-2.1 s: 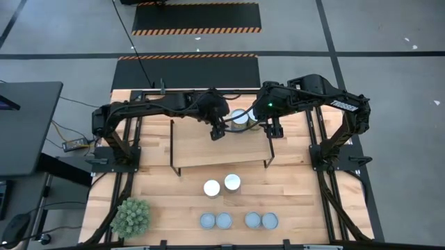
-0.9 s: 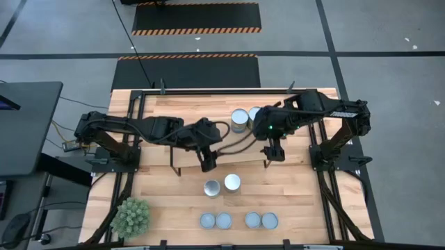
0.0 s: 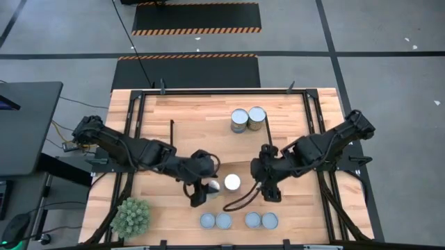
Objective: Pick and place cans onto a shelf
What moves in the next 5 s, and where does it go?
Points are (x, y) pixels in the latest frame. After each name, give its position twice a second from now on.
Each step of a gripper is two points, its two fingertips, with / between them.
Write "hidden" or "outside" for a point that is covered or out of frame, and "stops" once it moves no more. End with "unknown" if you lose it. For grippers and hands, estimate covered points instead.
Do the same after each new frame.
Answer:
robot's left gripper: (217, 178)/(219, 192) (211, 201)/(211, 216) (193, 206)/(196, 220) (192, 200)/(197, 211) (197, 187)/(204, 205) (204, 180)/(210, 198) (210, 178)/(215, 197) (212, 179)/(216, 197) (213, 182)/(217, 197) (210, 186)/(212, 201) (213, 180)/(213, 197)
robot's right gripper: (257, 190)/(256, 168) (258, 198)/(261, 176) (265, 197)/(268, 176) (263, 200)/(267, 179) (262, 202)/(265, 181) (262, 202)/(264, 181) (260, 204)/(262, 182) (259, 203)/(261, 181) (259, 203)/(261, 181) (259, 203)/(261, 181) (263, 194)/(264, 171)

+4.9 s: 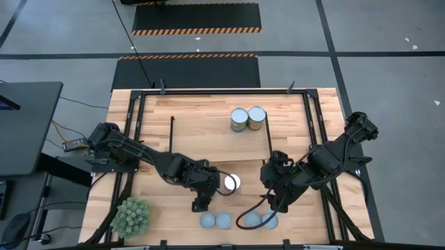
silver-topped tin can: (211, 188) (219, 180) (225, 149) (219, 130) (219, 120) (221, 118) (222, 119) stops
robot's left gripper: (211, 183)/(211, 200) (220, 170)/(219, 188) (225, 140)/(226, 157) (219, 120)/(219, 135) (220, 108)/(220, 123) (223, 109)/(223, 124) (223, 109)/(222, 124) (223, 110)/(222, 124) (222, 111)/(221, 127) (222, 111)/(221, 127) (228, 111)/(227, 127)
robot's right gripper: (261, 196)/(263, 174) (272, 172)/(274, 150) (283, 155)/(285, 133) (283, 144)/(287, 123) (278, 134)/(285, 114) (276, 133)/(282, 113) stops

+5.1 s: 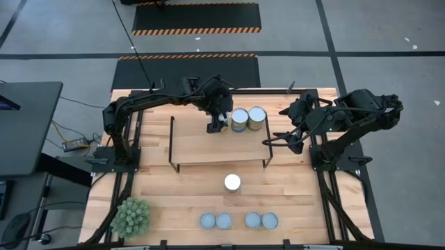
robot's left gripper: (229, 109)/(228, 126) (220, 104)/(221, 121) (203, 107)/(205, 121) (210, 106)/(212, 118) (209, 106)/(212, 119) (210, 138)/(208, 151) (229, 161)/(226, 177) (239, 174)/(235, 189) (239, 176)/(233, 190) (236, 176)/(229, 190) (234, 182)/(227, 194)
robot's right gripper: (273, 134)/(279, 114) (273, 134)/(279, 114) (273, 134)/(279, 114) (273, 134)/(279, 114) (273, 134)/(279, 114) (273, 136)/(278, 115) (271, 149)/(273, 128) (284, 160)/(286, 140) stops

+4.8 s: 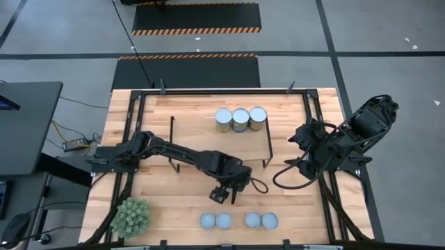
robot's left gripper: (234, 179)/(228, 193) (235, 182)/(228, 193) (240, 172)/(234, 186) (237, 176)/(231, 190) (234, 185)/(226, 198) (230, 191)/(223, 205) (240, 178)/(234, 193) (239, 180)/(234, 195) (238, 179)/(235, 194) (235, 177)/(232, 192) (234, 172)/(233, 183)

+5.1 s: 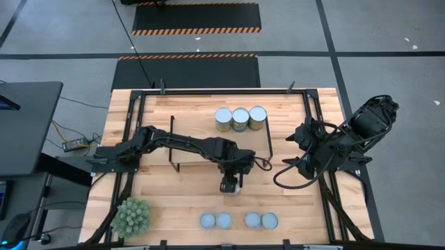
silver-topped tin can: (232, 186) (232, 187) (232, 187) (231, 185) (231, 185) (235, 186) (239, 186) (244, 185) (247, 184) (249, 184) (252, 184)
robot's left gripper: (234, 173)/(233, 183) (233, 180)/(232, 185) (232, 181)/(232, 181) (231, 177)/(231, 177) (230, 178)/(230, 178) (233, 179)/(233, 179) (236, 179)/(236, 179) (239, 175)/(239, 175) (243, 175)/(243, 175) stops
robot's right gripper: (283, 161)/(286, 140) (283, 161)/(286, 140) (283, 161)/(286, 140) (283, 161)/(286, 140) (283, 161)/(286, 141) (278, 186)/(279, 165) (265, 200)/(266, 181) (258, 190)/(260, 173) (250, 194)/(252, 176) (243, 190)/(245, 174) (244, 194)/(244, 179)

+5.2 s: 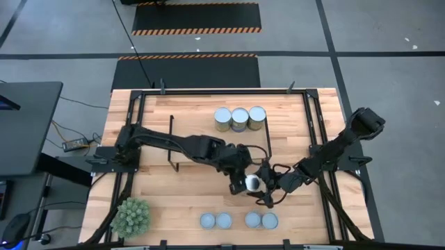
silver-topped tin can: (252, 184) (246, 181) (237, 164) (234, 150) (234, 146) (235, 145) (236, 145) (236, 145) (235, 145) (232, 144) (229, 142)
robot's left gripper: (244, 172)/(246, 177) (235, 162)/(234, 169) (227, 158)/(227, 163) (222, 149)/(222, 154) (222, 147)/(222, 152) (222, 145)/(223, 150) (224, 141)/(225, 148) (231, 145)/(230, 155) (232, 145)/(230, 154) (227, 142)/(225, 151) (227, 138)/(227, 147)
robot's right gripper: (246, 193)/(246, 178) (242, 194)/(242, 176) (231, 169)/(234, 152) (229, 156)/(232, 140) (228, 155)/(232, 137) (229, 149)/(234, 130) (232, 142)/(238, 121) (258, 144)/(263, 124) (276, 142)/(282, 122) stops

